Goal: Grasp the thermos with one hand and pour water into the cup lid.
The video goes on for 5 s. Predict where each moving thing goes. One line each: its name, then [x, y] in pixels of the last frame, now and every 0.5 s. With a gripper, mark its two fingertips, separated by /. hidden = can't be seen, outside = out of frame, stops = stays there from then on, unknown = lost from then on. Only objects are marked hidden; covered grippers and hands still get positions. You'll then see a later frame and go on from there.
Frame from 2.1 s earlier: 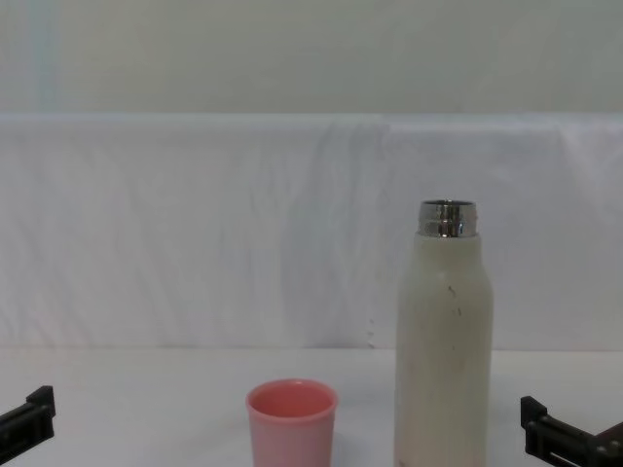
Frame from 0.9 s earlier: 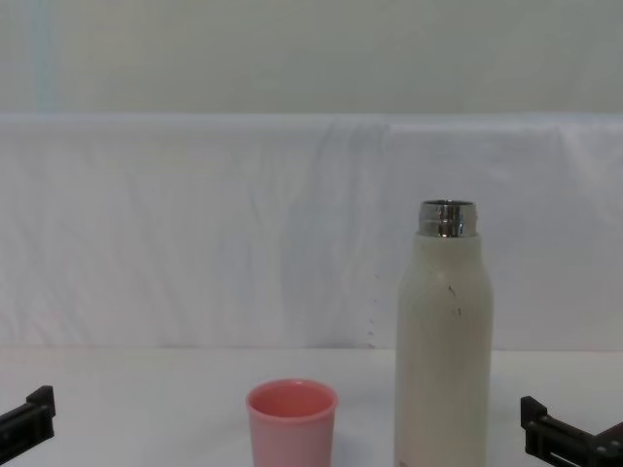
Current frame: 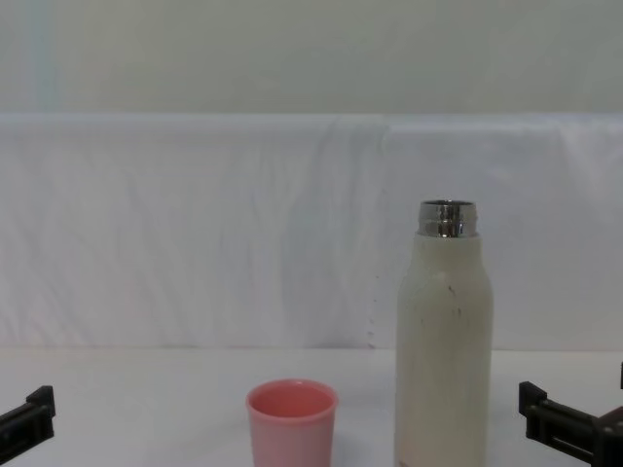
robot's right gripper: [519, 382]/[617, 368] [473, 375]/[564, 361] [448, 366]/[534, 355] [438, 368]/[522, 357] [431, 362]/[514, 352] [413, 358]/[495, 348] [404, 358]/[485, 347] [400, 356]/[482, 344] stops

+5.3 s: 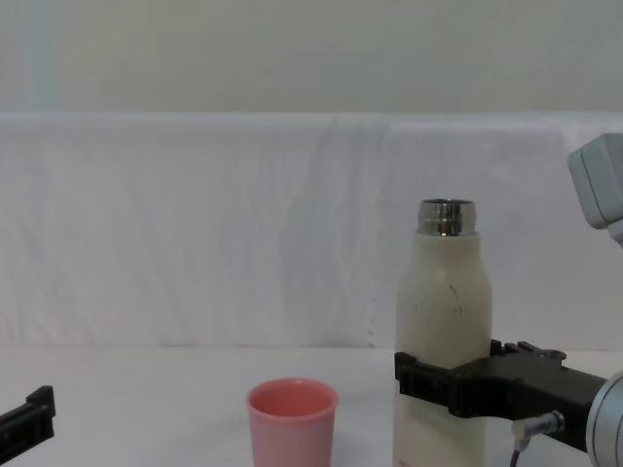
cream thermos with steel neck: [442, 357] [442, 357] [447, 350] [477, 323] [487, 309] [476, 318] [459, 338] [454, 344] [450, 350] [446, 354] [444, 355]
robot's right gripper: [399, 356]/[475, 345] [399, 356]/[475, 345] [404, 349]/[481, 336] [435, 322]/[512, 299] [454, 320]/[526, 276] [436, 350]/[496, 287] [421, 369]/[469, 292] [417, 381]/[457, 300] [427, 391]/[459, 307] [427, 397]/[452, 311] [427, 400]/[447, 313]

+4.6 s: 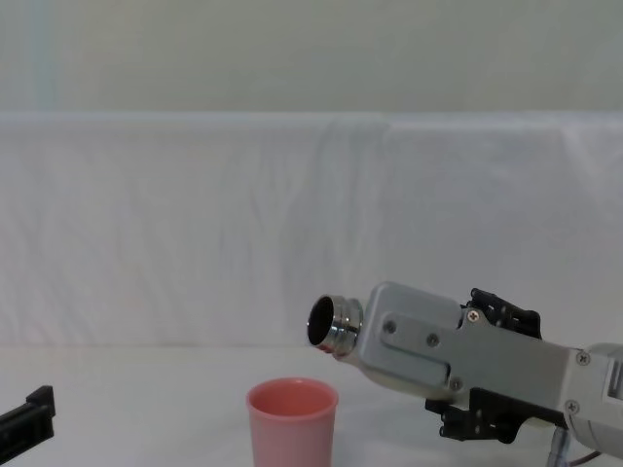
robot's right gripper: [427, 398]/[450, 312] [427, 400]/[446, 313] [428, 402]/[442, 314] [430, 399]/[442, 311] [432, 398]/[441, 310] [429, 396]/[434, 308] [429, 388]/[432, 300] [432, 385]/[433, 298] [433, 381]/[432, 294] stops

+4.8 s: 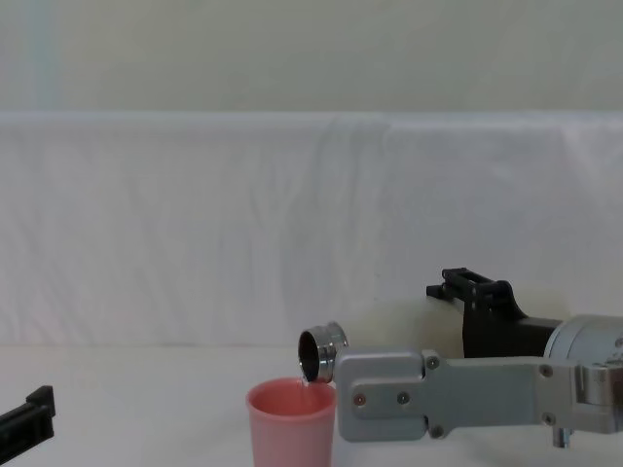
cream thermos with steel neck: [442, 343] [441, 343] [440, 342] [439, 341] [440, 340] [439, 341] [447, 334] [454, 327] [476, 309] [488, 300] [487, 309]
robot's right gripper: [433, 379]/[430, 292] [433, 377]/[430, 290] [432, 377]/[428, 290] [432, 378]/[427, 291] [433, 376]/[428, 290] [431, 377]/[426, 291] [432, 384]/[429, 298] [439, 375]/[452, 289] [453, 335]/[499, 262] [453, 315]/[522, 272] [447, 312]/[519, 291]

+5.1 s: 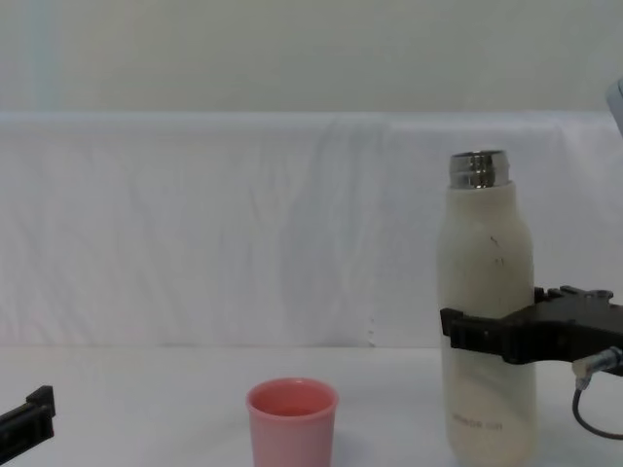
cream thermos with steel neck: [486, 311] [466, 327] [454, 333] [448, 341] [446, 348] [441, 351] [437, 354] stops
robot's right gripper: [445, 313]/[517, 296] [425, 323]/[497, 315] [410, 330]/[482, 320] [407, 338]/[478, 329] [406, 344]/[477, 334] [403, 346]/[474, 336] [396, 352]/[467, 338] [394, 352]/[467, 338] [394, 352]/[468, 337] [387, 350]/[462, 335] [403, 353]/[478, 338]

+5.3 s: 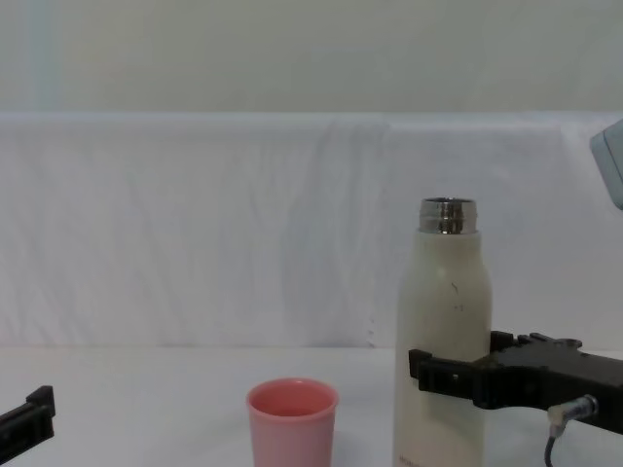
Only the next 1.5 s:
robot's right gripper: [411, 354]/[487, 340] [427, 352]/[503, 338] [453, 353]/[533, 341] [418, 387]/[500, 372]

